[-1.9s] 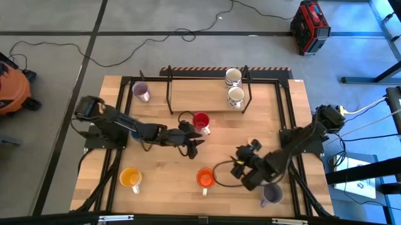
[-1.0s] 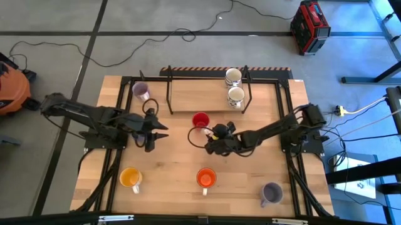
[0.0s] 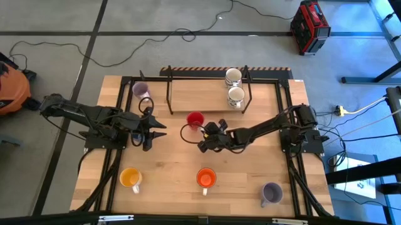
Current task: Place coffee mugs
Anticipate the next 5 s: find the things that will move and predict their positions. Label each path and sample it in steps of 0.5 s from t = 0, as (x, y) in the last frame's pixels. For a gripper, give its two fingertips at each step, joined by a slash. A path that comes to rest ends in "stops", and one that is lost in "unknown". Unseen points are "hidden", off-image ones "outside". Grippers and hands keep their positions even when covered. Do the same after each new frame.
red and white mug: (196, 121) (202, 108) (207, 94) (213, 80) (210, 77) (211, 79) (212, 80) (213, 80) (214, 80) stops
robot's right gripper: (201, 131)/(202, 130) (200, 117)/(201, 116) (207, 94)/(208, 94) (212, 90)/(214, 90) (210, 87)/(211, 87) (212, 89)/(213, 89) (213, 89)/(214, 89) (214, 89)/(215, 89) (213, 89)/(216, 89) (214, 91)/(219, 89) (211, 87)/(216, 85)

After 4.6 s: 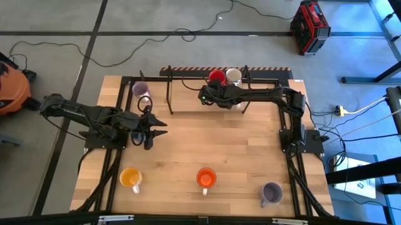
robot's left gripper: (167, 126)/(168, 132) (167, 126)/(168, 132) (167, 126)/(168, 132) (167, 126)/(168, 131) (167, 126)/(168, 131) (167, 126)/(168, 131) (167, 128)/(168, 134) (175, 144)/(174, 150) (178, 159)/(177, 165) (175, 166)/(173, 172) (174, 168)/(172, 174)
robot's right gripper: (213, 91)/(219, 89) (211, 86)/(216, 84) (204, 84)/(209, 81) (207, 88)/(211, 85) (211, 86)/(215, 83) (204, 85)/(208, 81) (185, 118)/(188, 113) (188, 155)/(190, 148) (202, 177)/(205, 170) (202, 195)/(205, 189) (205, 205)/(207, 198)

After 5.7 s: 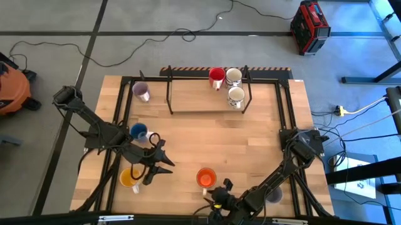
orange and white mug: (206, 179) (208, 168) (207, 165) (207, 164) (206, 162) (207, 146) (211, 114) (214, 100) (216, 95) stops
robot's left gripper: (175, 166)/(173, 173) (175, 166)/(173, 172) (175, 166)/(173, 172) (175, 165)/(173, 172) (176, 162)/(174, 168) (167, 148)/(165, 154) (162, 138)/(160, 145) (163, 134)/(161, 140) stops
robot's right gripper: (204, 197)/(207, 191) (213, 184)/(216, 179) (212, 184)/(216, 179) (209, 178)/(213, 173) (211, 175)/(212, 174) (209, 160)/(210, 159) (211, 125)/(213, 125) (214, 108)/(215, 108) (213, 107)/(214, 106) (213, 106)/(216, 106) (209, 109)/(215, 108)

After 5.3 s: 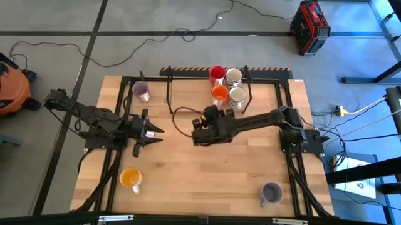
gray-purple mug: (271, 194) (271, 194) (271, 194) (271, 194) (271, 194) (271, 194) (271, 194) (271, 194) (270, 193) (253, 183) (228, 170)
robot's left gripper: (165, 132)/(163, 140) (168, 138)/(166, 147) (171, 142)/(170, 151) stops
robot's right gripper: (207, 111)/(213, 109) (212, 146)/(219, 142) (226, 176)/(231, 171) (243, 205)/(249, 200) (253, 218)/(260, 216) (260, 207)/(268, 205) (260, 199)/(267, 195) (261, 199)/(267, 195) (262, 196)/(263, 195) (251, 192)/(251, 192) (222, 176)/(222, 175)

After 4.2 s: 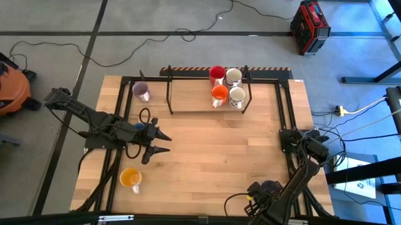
gray-purple mug: (269, 192) (242, 178) (219, 164) (213, 158) (213, 158) (213, 158) (213, 159) (212, 158) (210, 156) stops
robot's left gripper: (172, 141)/(170, 150) (172, 141)/(170, 150) (172, 141)/(170, 150) (172, 141)/(170, 151) (172, 141)/(170, 150) (172, 141)/(170, 150) (172, 141)/(170, 150) (172, 141)/(170, 150) (172, 141)/(170, 150) (184, 152)/(184, 160) (204, 158)/(208, 166)
robot's right gripper: (261, 195)/(261, 195) (238, 184)/(238, 184) (214, 173)/(214, 173) (211, 166)/(211, 166) (211, 167)/(211, 166) (214, 172)/(217, 165) (217, 177)/(222, 171) (213, 175)/(218, 170) (206, 169)/(210, 163) (230, 167)/(234, 160) (245, 174)/(250, 168)

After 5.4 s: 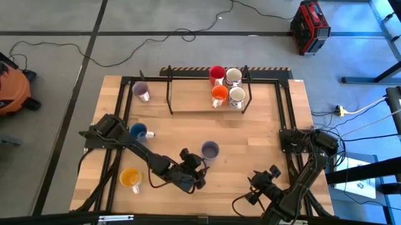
gray-purple mug: (210, 153) (211, 150) (211, 149) (202, 116) (199, 92) (198, 81) (200, 79) stops
robot's left gripper: (205, 160)/(209, 167) (206, 156)/(210, 162) (208, 157)/(209, 159) (201, 126)/(202, 127) (197, 95)/(199, 96) (199, 90)/(200, 90) (201, 87)/(202, 87) (200, 84)/(201, 84) (201, 85)/(202, 85) stops

